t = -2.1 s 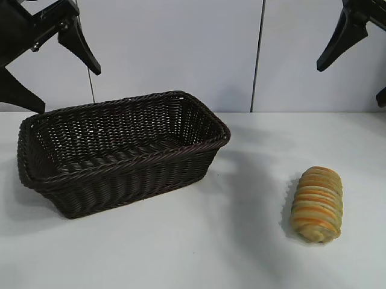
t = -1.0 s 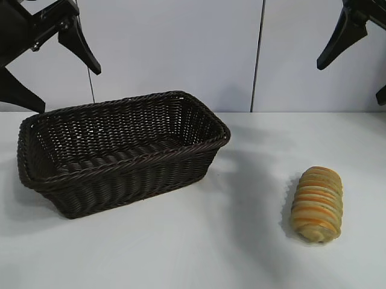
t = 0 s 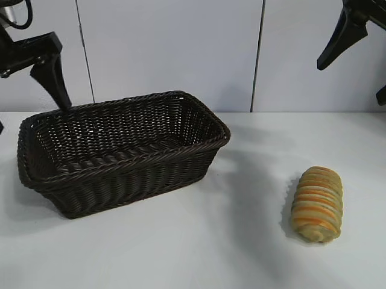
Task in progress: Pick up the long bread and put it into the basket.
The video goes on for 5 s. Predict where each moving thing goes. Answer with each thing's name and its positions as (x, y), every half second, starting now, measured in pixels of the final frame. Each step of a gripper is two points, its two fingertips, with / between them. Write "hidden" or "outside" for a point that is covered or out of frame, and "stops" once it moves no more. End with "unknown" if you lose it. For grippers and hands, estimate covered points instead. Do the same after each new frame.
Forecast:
dark wicker basket: (123, 154) (123, 154) (125, 154) (127, 148) (144, 141) (168, 148) (167, 159) (166, 167) stops
left gripper: (68, 111)/(0, 134) (66, 141)/(5, 163) (67, 163)/(24, 177) (56, 160)/(41, 165) (71, 145)/(57, 149) (94, 138)/(73, 143) (95, 118)/(54, 123) (96, 103)/(39, 108) outside outside outside

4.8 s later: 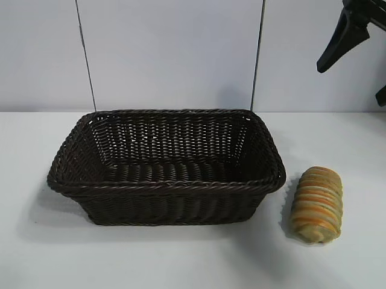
long striped bread: (317, 205) (317, 205) (317, 205) (317, 205) (317, 205) (317, 205) (317, 205) (324, 199) (321, 145) (279, 99) (193, 110)
right gripper: (320, 72)/(380, 106) (320, 73)/(380, 106) (320, 73)/(380, 105) (321, 75)/(381, 106) (330, 104)/(384, 132) (341, 148)/(385, 171) (313, 179)/(369, 199) (320, 193)/(344, 198) (320, 138)/(336, 140) (279, 93)/(294, 92) (193, 111)/(204, 102)

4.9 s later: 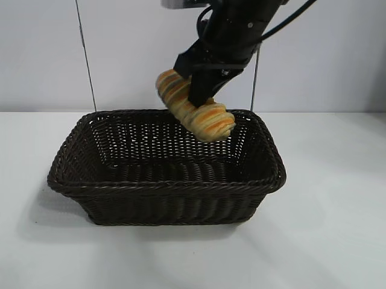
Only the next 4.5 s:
long striped bread: (195, 106) (185, 132) (174, 157) stops
right gripper: (195, 106)/(206, 98) (183, 135)/(195, 125) (171, 163)/(184, 152) (203, 101)/(232, 95) (235, 39)/(280, 37) outside outside outside outside outside

